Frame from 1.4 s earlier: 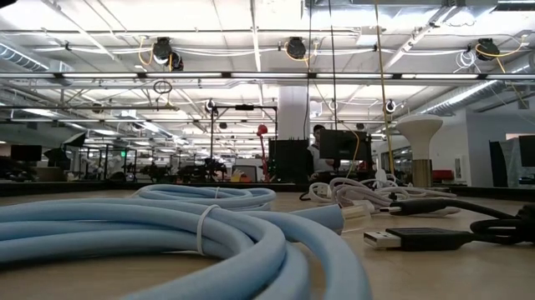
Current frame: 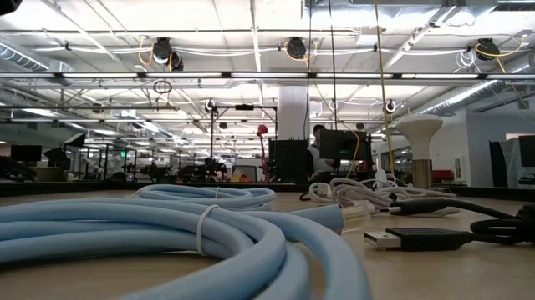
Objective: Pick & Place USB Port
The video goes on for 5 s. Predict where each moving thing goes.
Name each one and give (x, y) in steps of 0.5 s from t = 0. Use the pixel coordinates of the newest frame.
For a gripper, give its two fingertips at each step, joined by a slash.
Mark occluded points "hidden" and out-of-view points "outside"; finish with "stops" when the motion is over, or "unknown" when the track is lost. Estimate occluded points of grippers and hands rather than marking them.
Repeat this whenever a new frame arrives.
robot's left gripper: outside (35, 88)/(36, 76) (156, 126)/(166, 105) (162, 198)/(179, 180) (183, 186)/(183, 185) (171, 142)/(176, 135) (168, 167)/(182, 157) (176, 195)/(185, 190) (158, 188)/(159, 188) (62, 45)/(59, 42) outside

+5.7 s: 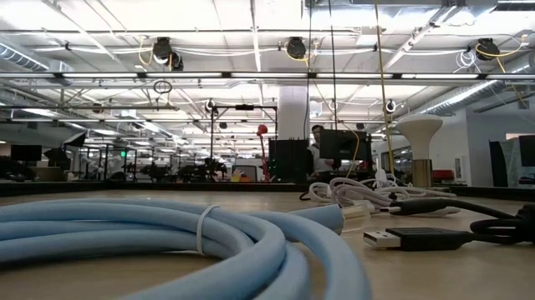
thin black cable: (339, 193) (339, 193) (339, 193) (339, 193) (339, 193) (339, 193) (339, 193) (339, 193) (339, 193) (344, 183) (386, 107)
robot's left gripper: outside outside outside outside outside outside (105, 5)/outside (115, 1)/outside outside outside outside
robot's right gripper: outside outside outside outside outside outside (342, 119)/(348, 121) (340, 170)/(346, 168) (337, 189)/(346, 189) (345, 216)/(348, 216) (354, 133)/(355, 135)

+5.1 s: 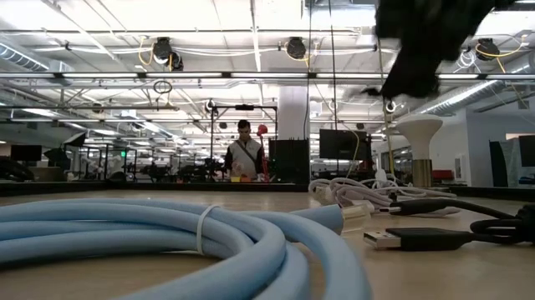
white USB cable: (353, 193) (353, 193) (353, 193) (353, 193) (353, 193) (353, 193) (353, 193) (362, 173) (385, 123) (403, 83) hidden
robot's left gripper: outside (153, 3)/outside (151, 8)/outside (148, 11)/outside (149, 10)/outside (161, 12)/(168, 2) (186, 4)/outside outside outside outside (174, 4)/outside
robot's right gripper: (378, 95)/(378, 97) outside outside outside outside outside (376, 141)/(380, 149) (362, 220)/(368, 220) (367, 222)/(368, 221) (477, 28)/(473, 33) outside

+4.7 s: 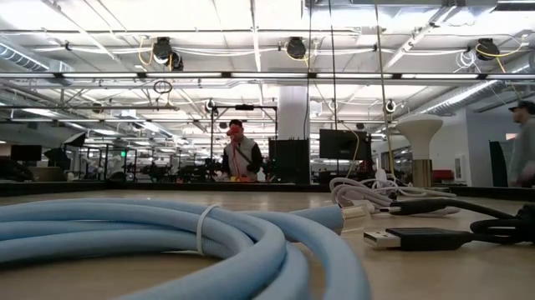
light blue coiled cable: (176, 248) (176, 248) (176, 248) (176, 248) (176, 248) (176, 248) (176, 248) (176, 248) (205, 235) (205, 232) (104, 4)
robot's left gripper: outside (178, 9)/outside (176, 11)/outside (173, 11)/outside (174, 11)/outside (111, 5)/outside (53, 139)/(48, 101) (100, 133)/(97, 96) outside (53, 238)/(52, 237) outside
robot's right gripper: outside outside outside outside (431, 3)/(422, 34) (382, 94)/(372, 119) outside/(371, 6) outside outside outside outside

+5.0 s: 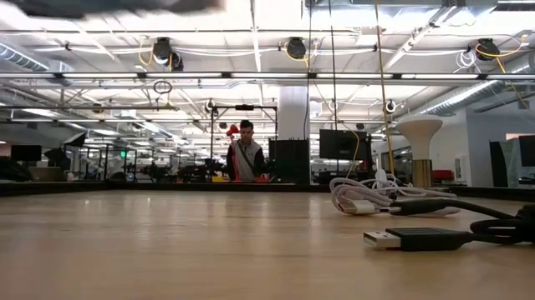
robot's right gripper: outside outside outside/(354, 18) outside/(343, 19) outside/(339, 10) outside outside outside outside outside (423, 90)/(415, 105)

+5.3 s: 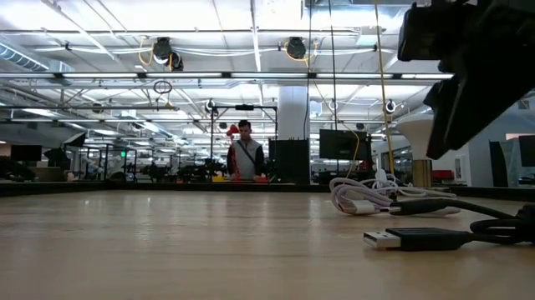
pale pink USB cable: (390, 198) (417, 166) (443, 134) (464, 108) hidden hidden hidden hidden hidden hidden hidden
robot's left gripper: outside outside outside outside outside outside (325, 100)/(339, 68) (408, 103)/(440, 64) (454, 121)/(499, 82) (437, 224)/(488, 221) (405, 190)/(407, 190)
robot's right gripper: (445, 142)/(432, 156) (413, 172)/(401, 182) (414, 246)/(405, 244) (510, 67)/(506, 70) outside outside outside outside outside outside outside

